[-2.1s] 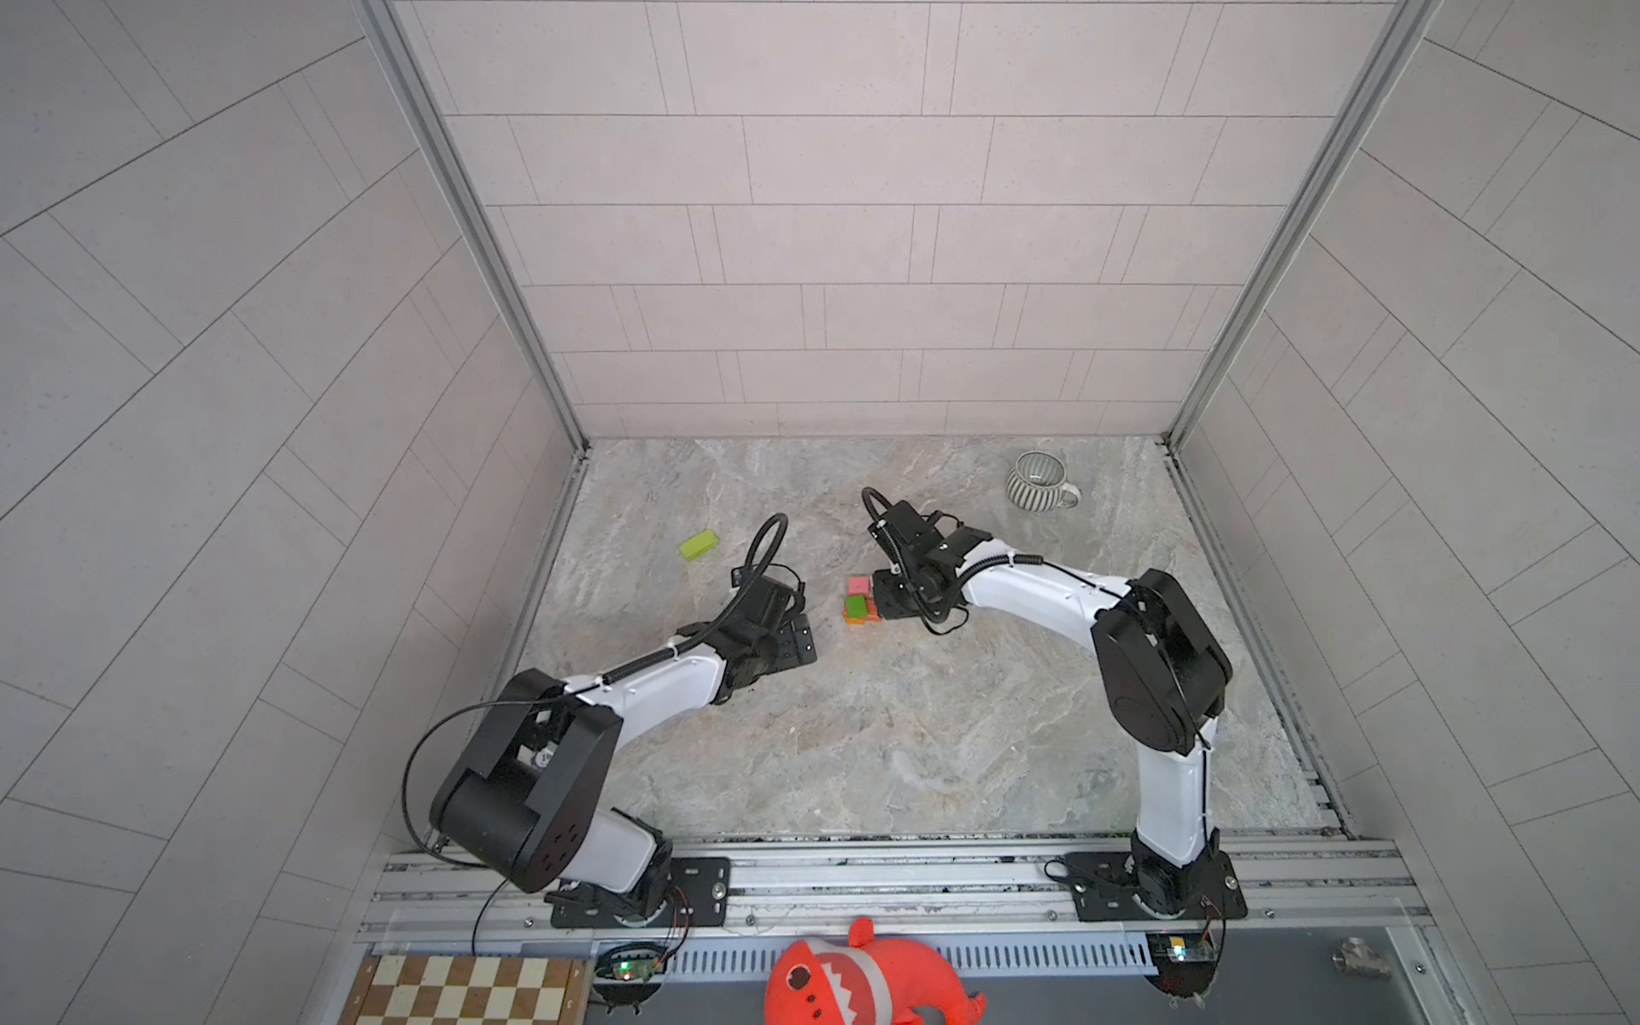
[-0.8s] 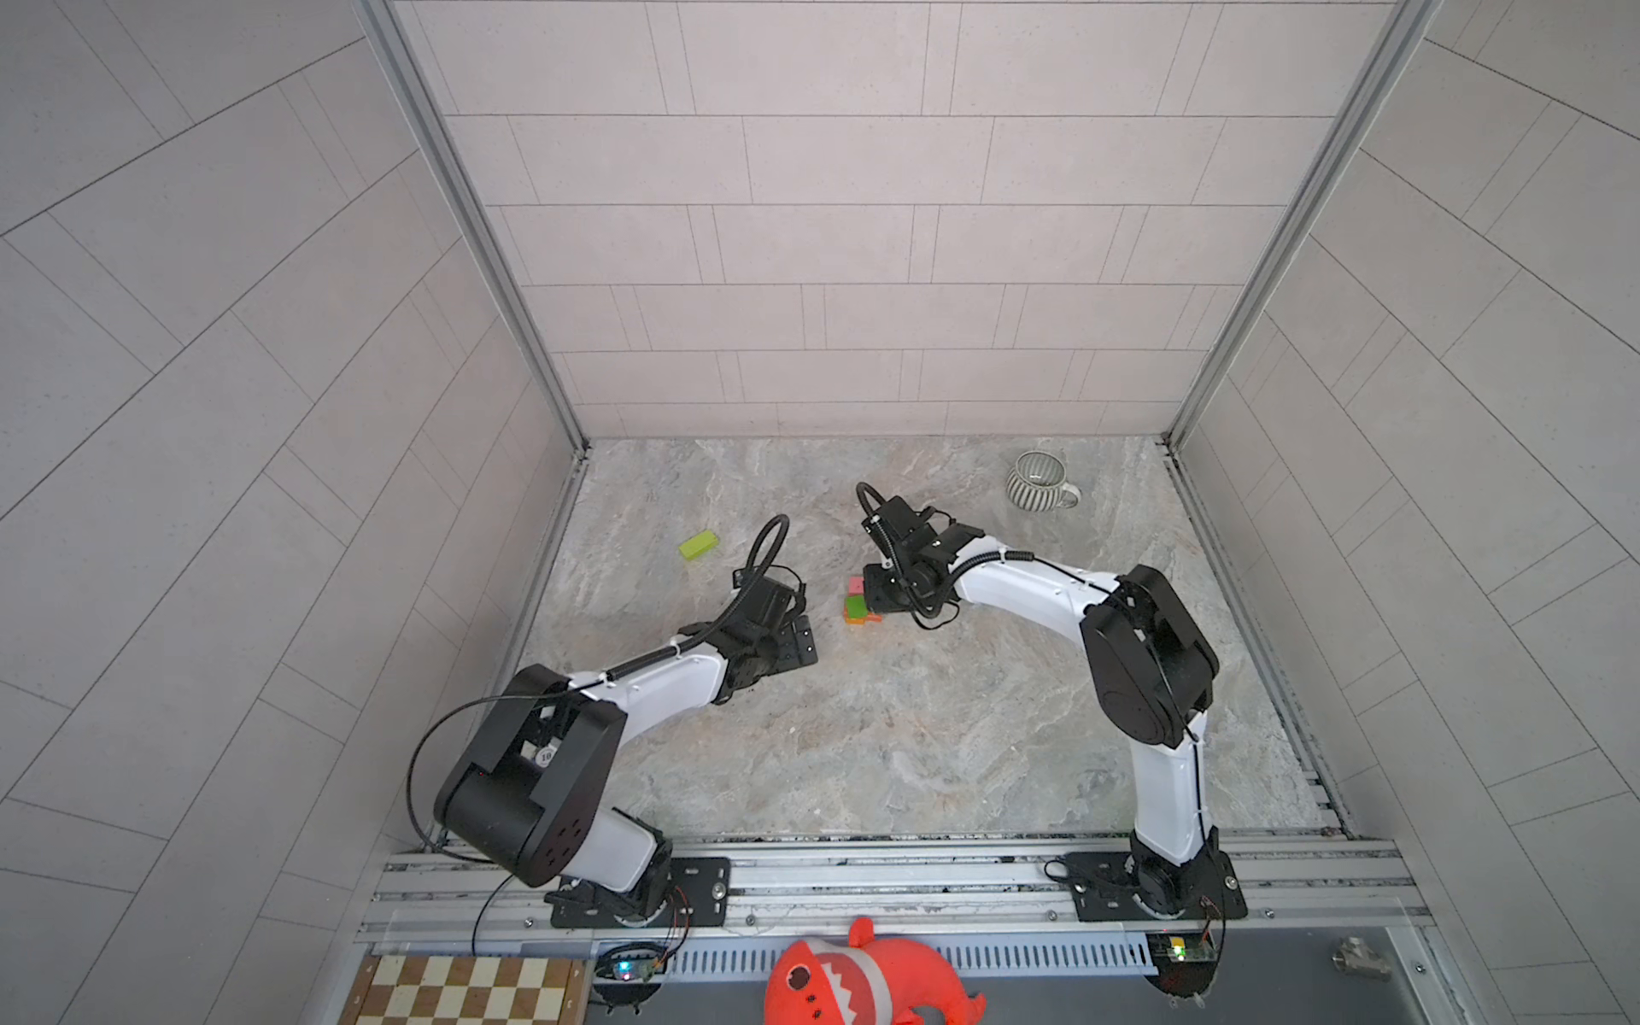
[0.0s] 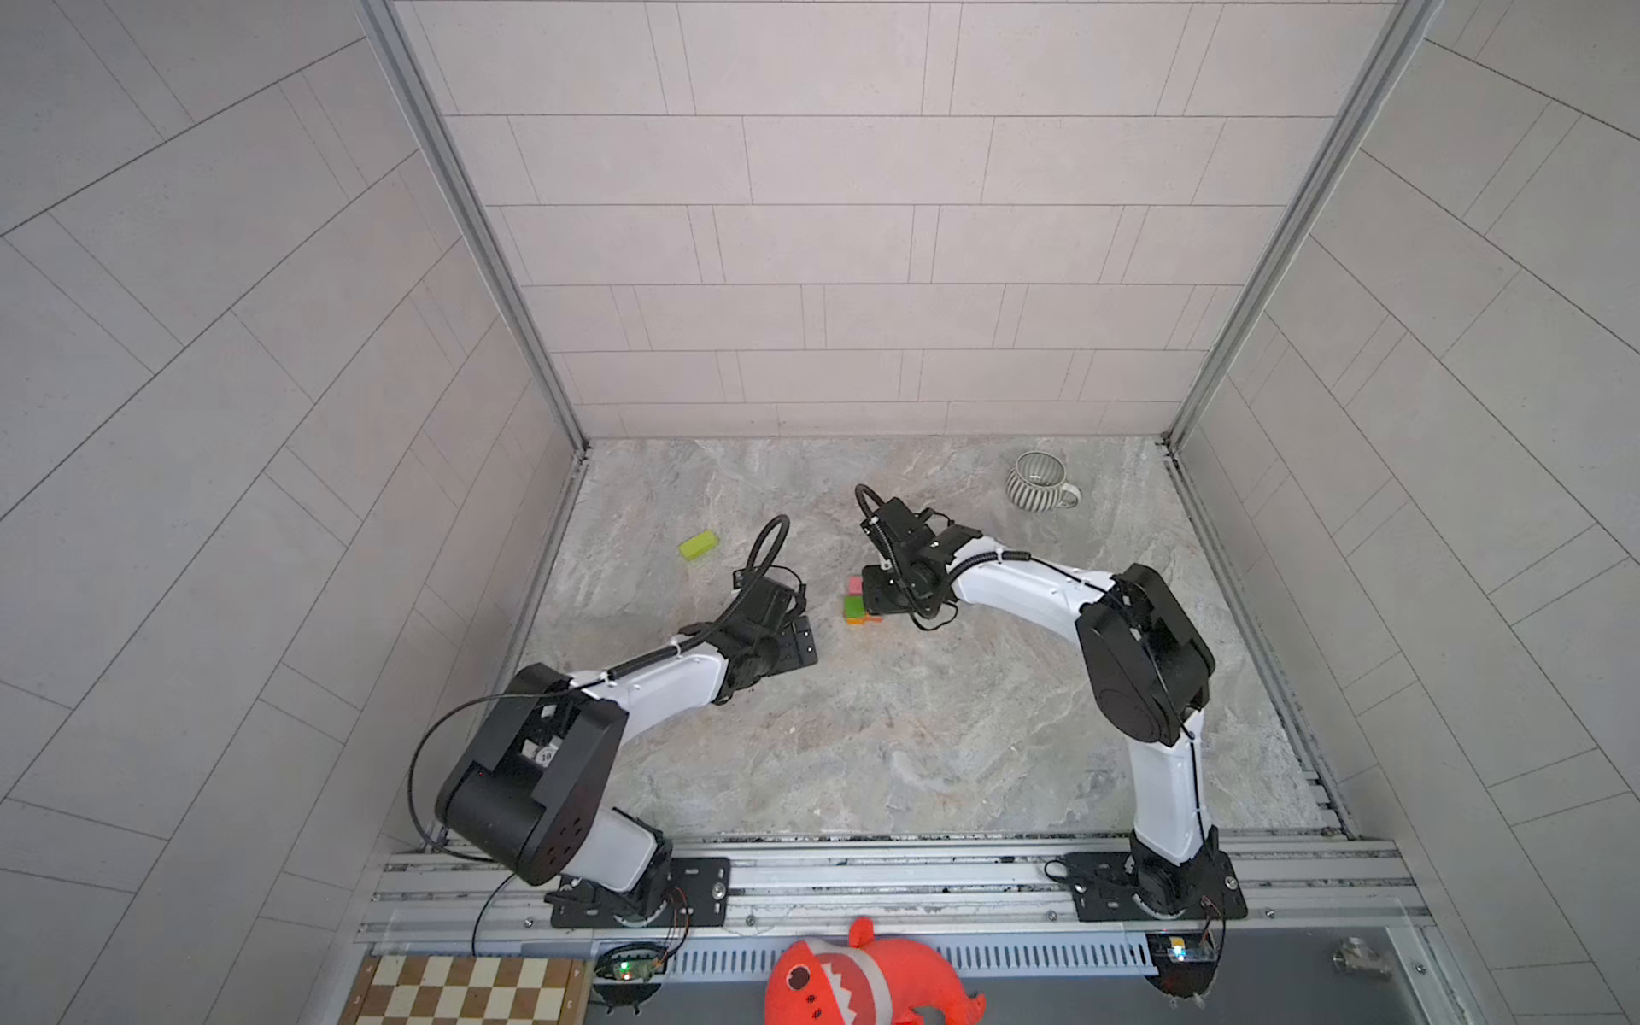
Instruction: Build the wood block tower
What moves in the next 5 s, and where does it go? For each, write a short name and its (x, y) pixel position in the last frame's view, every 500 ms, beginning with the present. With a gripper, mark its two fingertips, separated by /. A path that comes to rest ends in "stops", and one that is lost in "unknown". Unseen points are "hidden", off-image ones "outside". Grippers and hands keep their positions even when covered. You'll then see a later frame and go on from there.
green cube block: (853, 607) (853, 607) (853, 607) (853, 607) (853, 607) (855, 607) (856, 607) (856, 607) (857, 614) (858, 628) (856, 656)
wooden cube with printed picture: hidden hidden hidden (876, 605) (876, 605) (876, 605) (875, 605) (874, 605) (875, 609) (876, 618) (902, 648)
left gripper: (815, 659)/(807, 630) (815, 659)/(807, 630) (816, 640)/(810, 615) (819, 624)/(815, 602) (830, 619)/(827, 599) (841, 618)/(839, 597) (851, 619)/(848, 598) (856, 621)/(853, 600) (858, 620)/(856, 597) stops
right gripper: (866, 612)/(864, 587) (864, 610)/(861, 582) (888, 597)/(887, 570) (906, 591)/(905, 566) (897, 609)/(895, 586) (889, 615)/(887, 592) stops

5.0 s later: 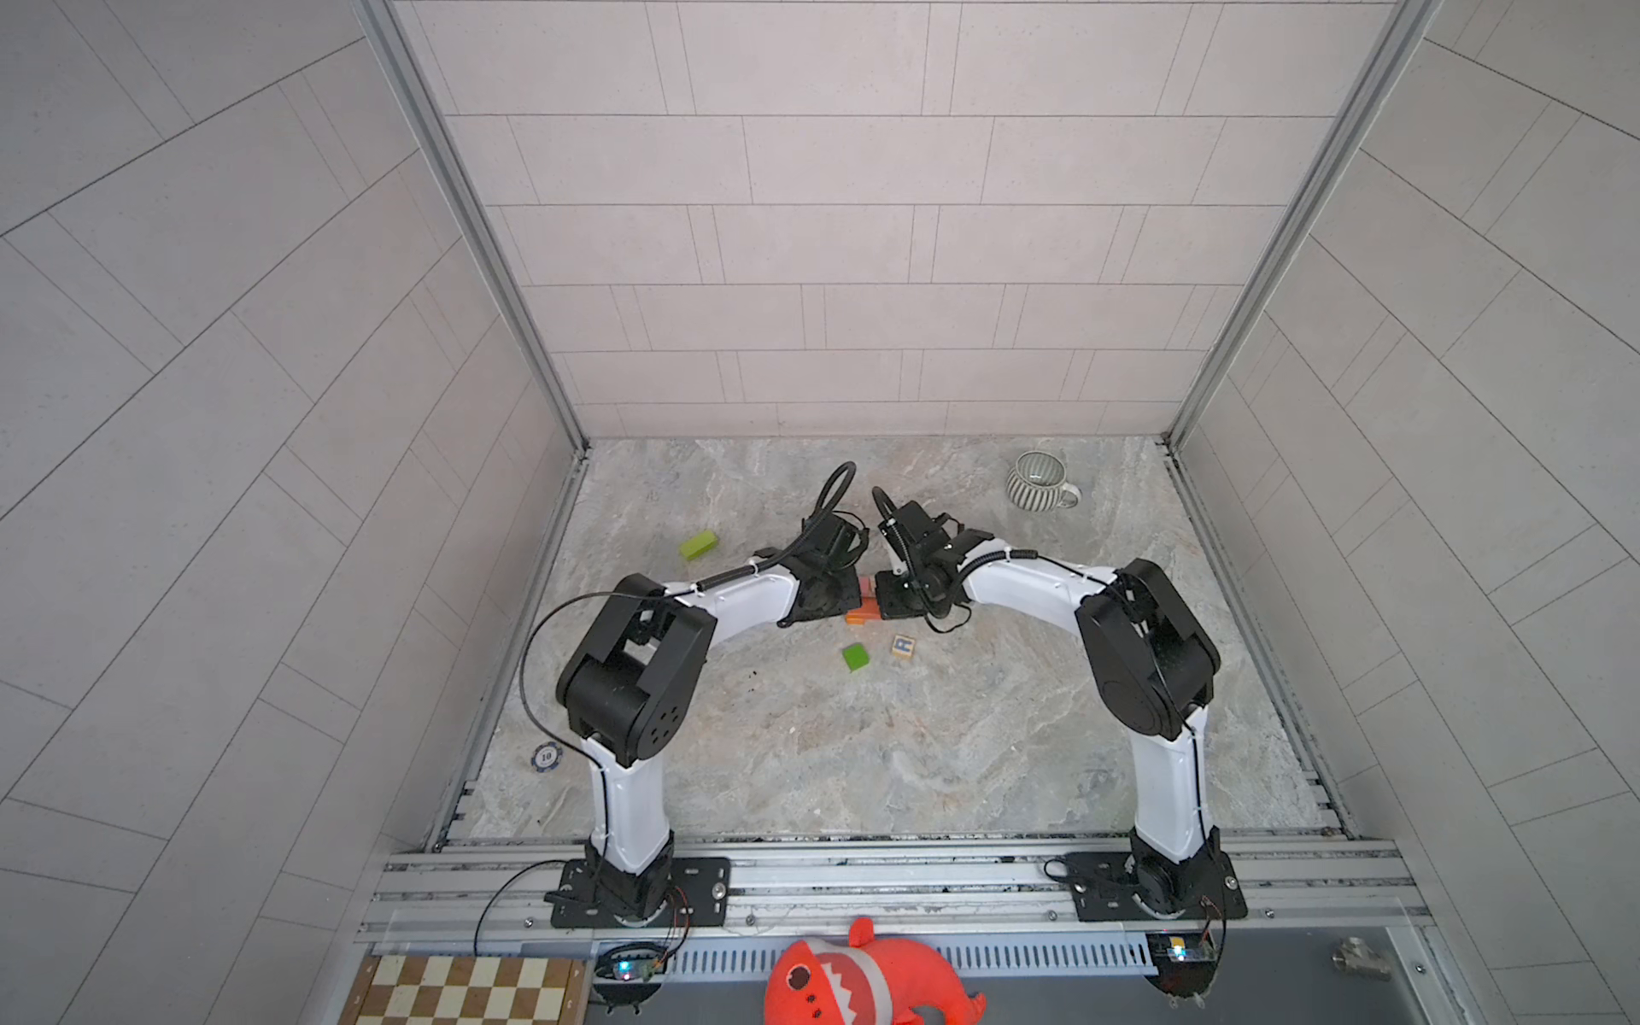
left gripper: (858, 607)/(856, 587) (851, 605)/(848, 584) (828, 638)/(824, 615) (814, 660)/(809, 634) (811, 663)/(806, 638) (806, 663)/(800, 638) stops
right gripper: (879, 615)/(876, 592) (894, 607)/(892, 584) (896, 639)/(893, 613) (893, 659)/(890, 631) (885, 661)/(882, 635) (874, 657)/(872, 631) (856, 641)/(853, 615) (839, 632)/(836, 606) (833, 627)/(831, 601) stops

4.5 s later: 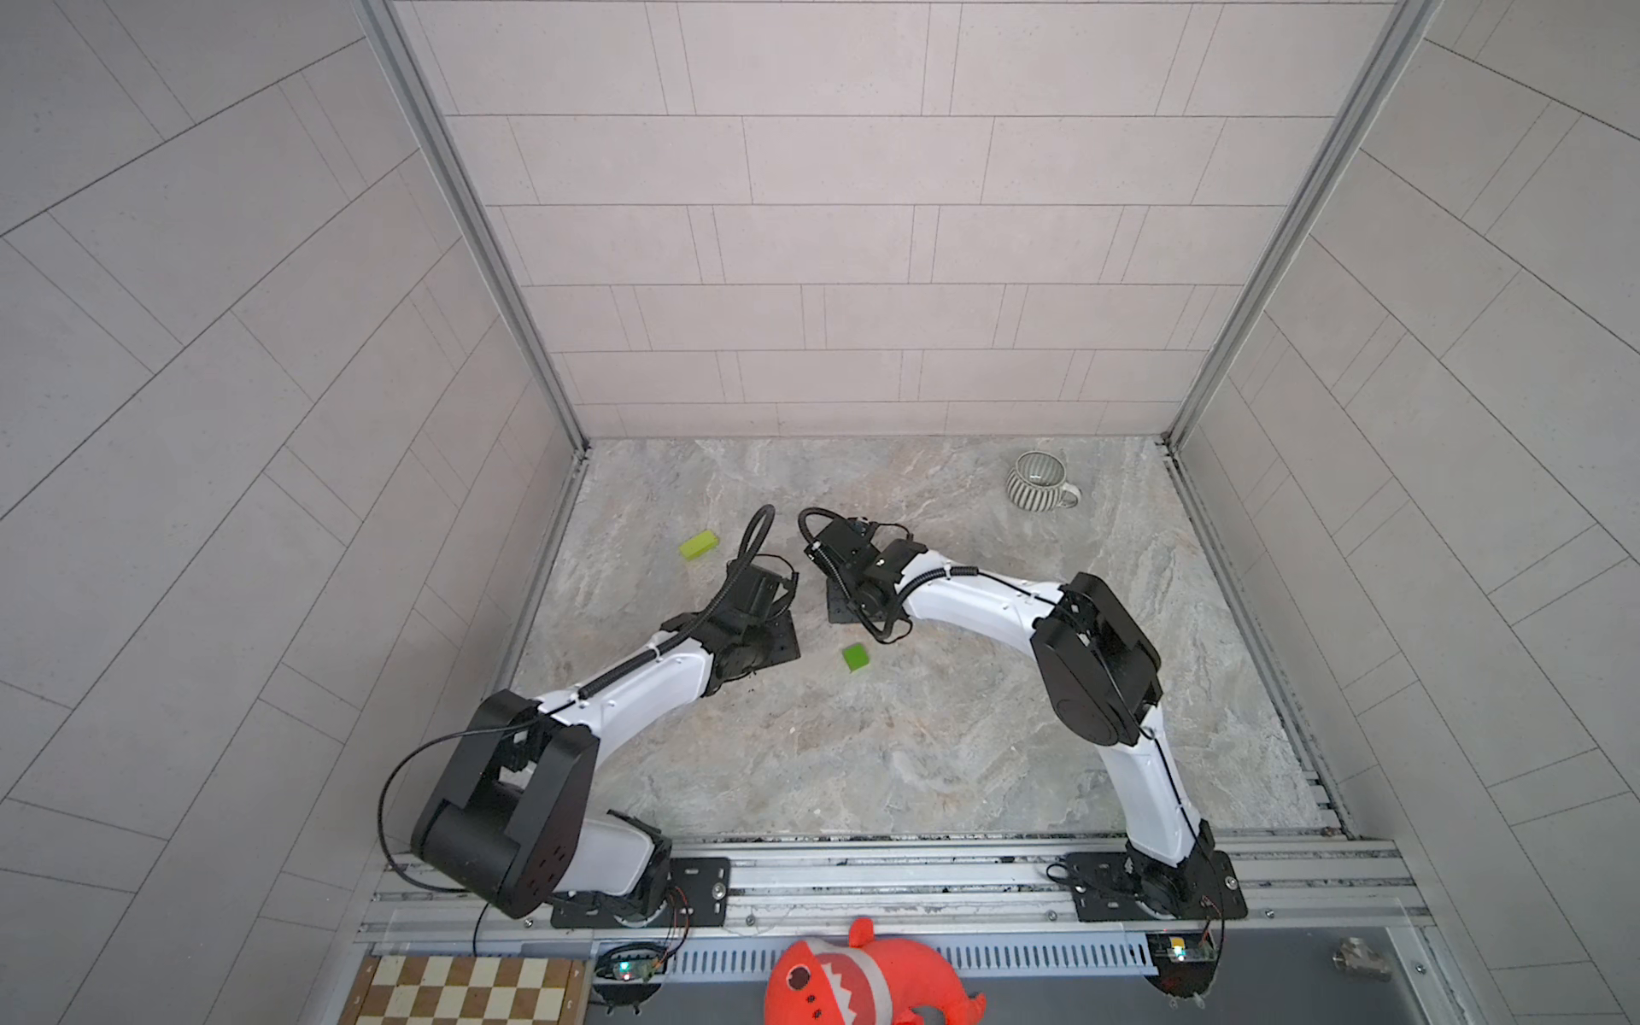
left gripper: (799, 656)/(792, 630) (799, 656)/(792, 630) (799, 656)/(792, 630) (801, 656)/(793, 629) (797, 669)/(788, 641) (790, 686)/(780, 658) stops
right gripper: (830, 623)/(828, 597) (831, 619)/(829, 593) (832, 616)/(830, 589) (842, 620)/(839, 591) (851, 648)/(844, 619) (852, 682)/(840, 651) (849, 694)/(834, 664) (845, 694)/(830, 663) (841, 692)/(828, 661) (845, 690)/(830, 659) (853, 674)/(834, 649)

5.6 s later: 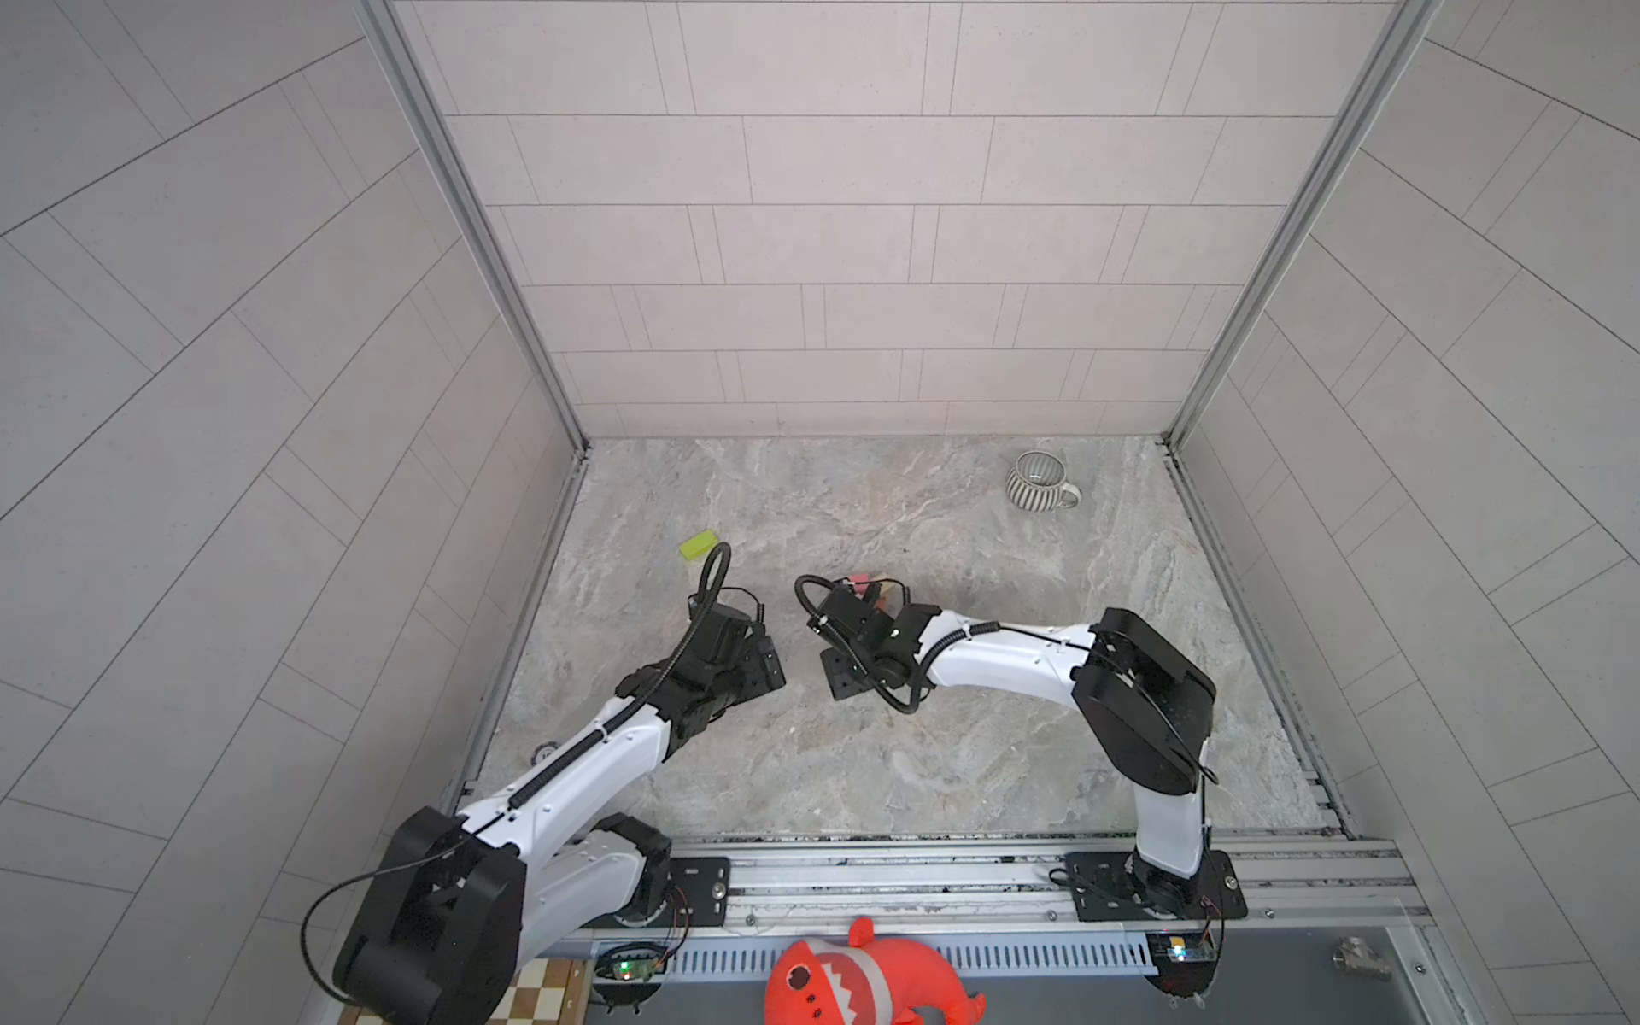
left gripper: (784, 684)/(774, 656) (781, 687)/(771, 657) (780, 689)/(769, 658) (779, 689)/(769, 659) (779, 688)/(769, 657) (783, 682)/(773, 654) (804, 653)/(794, 625) (818, 635)/(810, 609) stops
right gripper: (835, 700)/(825, 666) (819, 680)/(817, 651) (818, 678)/(817, 651) (819, 678)/(819, 652) (823, 681)/(823, 655) (853, 654)/(850, 629) (877, 627)/(873, 602) (873, 618)/(868, 592) stops

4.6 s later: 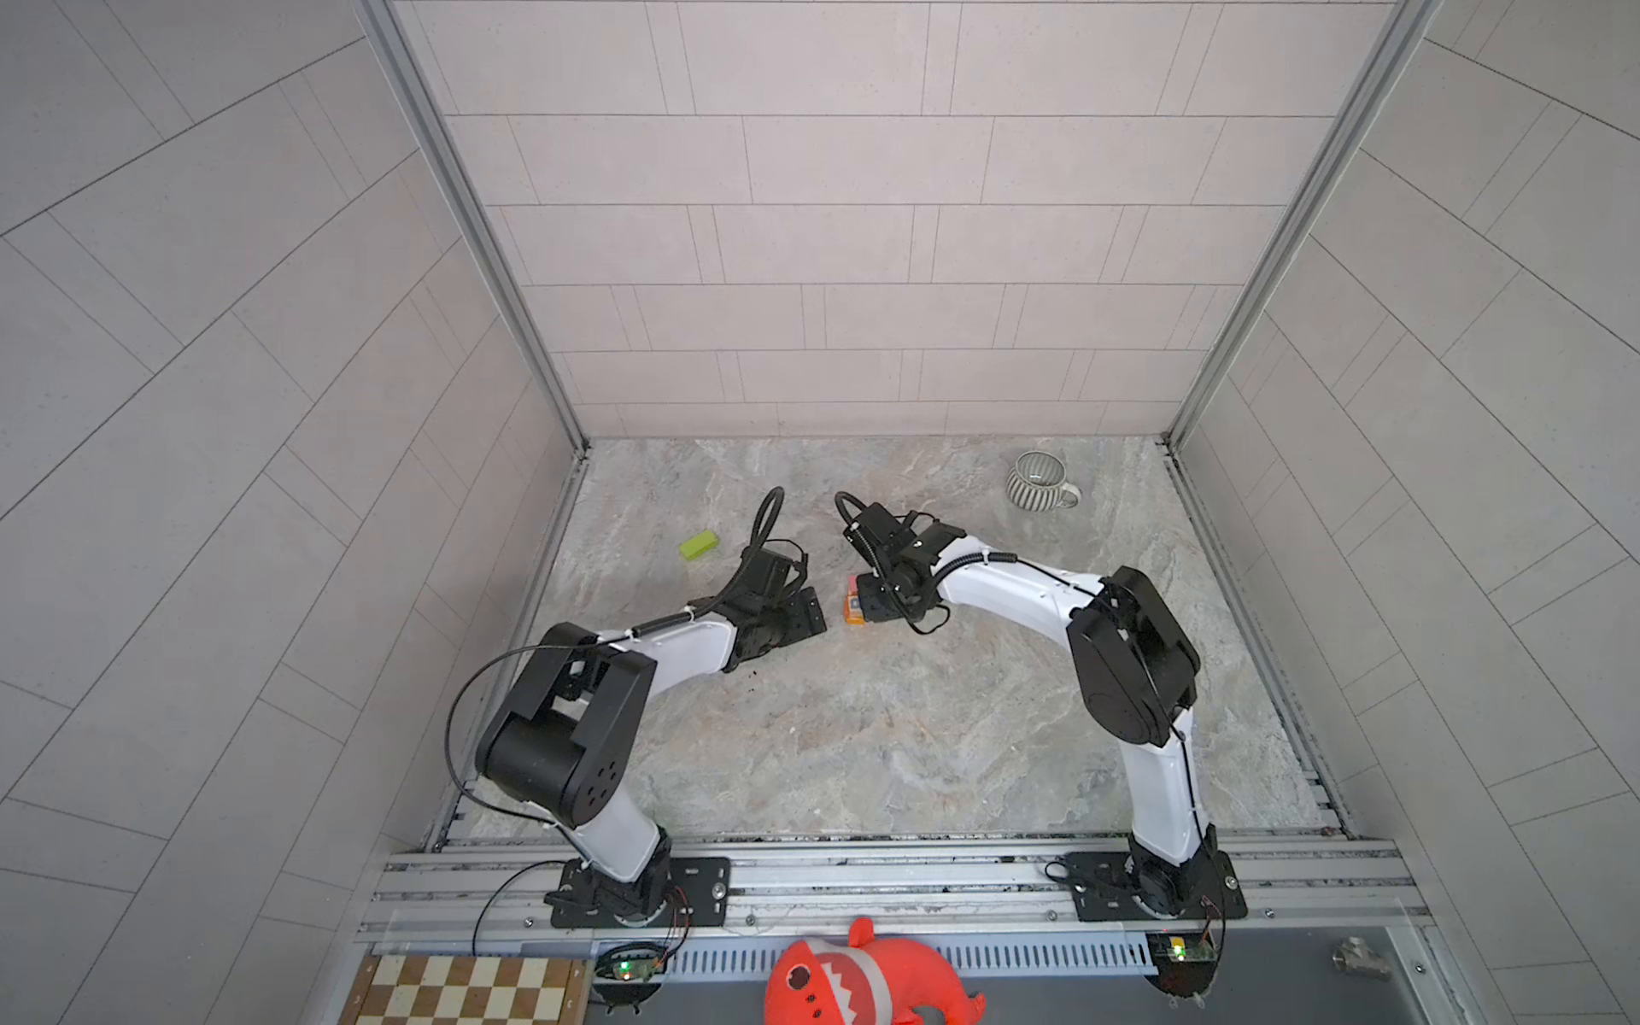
right gripper: (864, 620)/(858, 594) (864, 620)/(858, 594) (864, 620)/(858, 592) (862, 616)/(858, 588) (861, 612)/(858, 584) (862, 611)/(859, 583) (863, 610)/(861, 582) (861, 608)/(859, 580) (863, 607)/(860, 579) (886, 594)/(883, 568) (903, 593)/(900, 567)

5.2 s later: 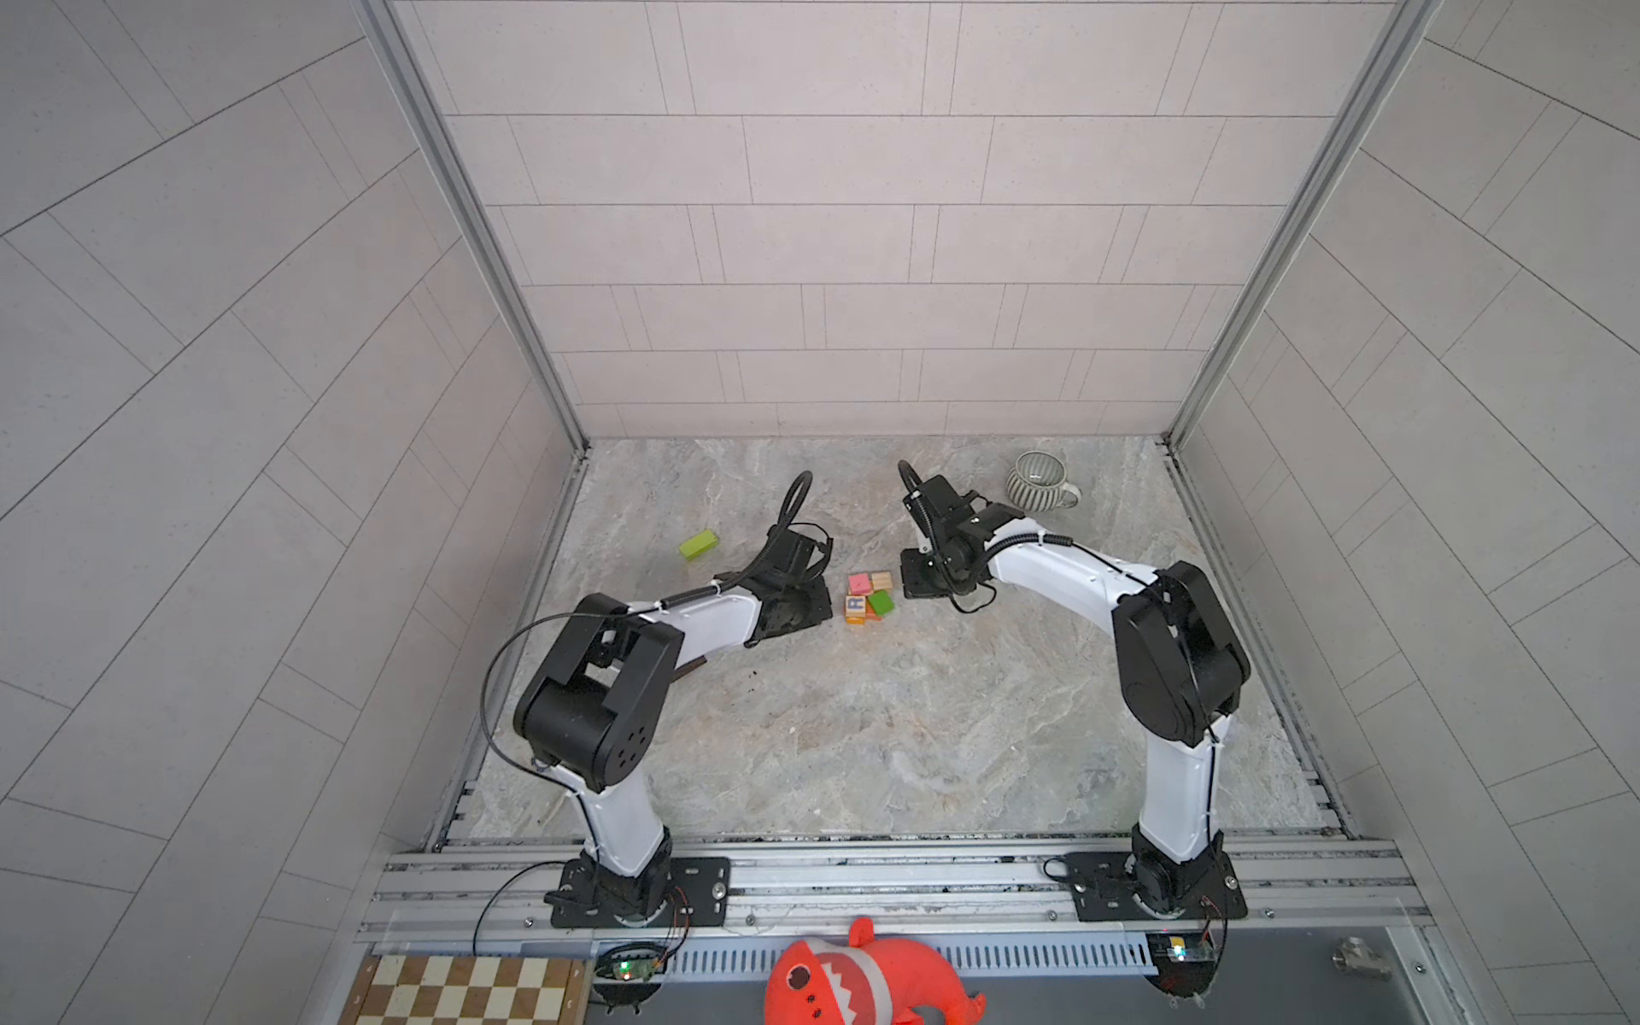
left gripper: (830, 618)/(825, 594) (837, 618)/(832, 595) (843, 618)/(840, 596) (848, 618)/(846, 597) (849, 609)/(847, 589) (850, 600)/(848, 581) (851, 594)/(848, 577) (852, 594)/(850, 577) (850, 593)/(848, 575) (823, 571)/(818, 546) (769, 534)/(758, 504)
right gripper: (905, 597)/(902, 571) (896, 603)/(893, 579) (888, 610)/(884, 586) (881, 615)/(876, 594) (886, 601)/(882, 580) (891, 587)/(888, 565) (889, 584)/(887, 561) (882, 587)/(880, 564) (884, 582)/(881, 559) (910, 578)/(902, 555) (944, 598)/(925, 571)

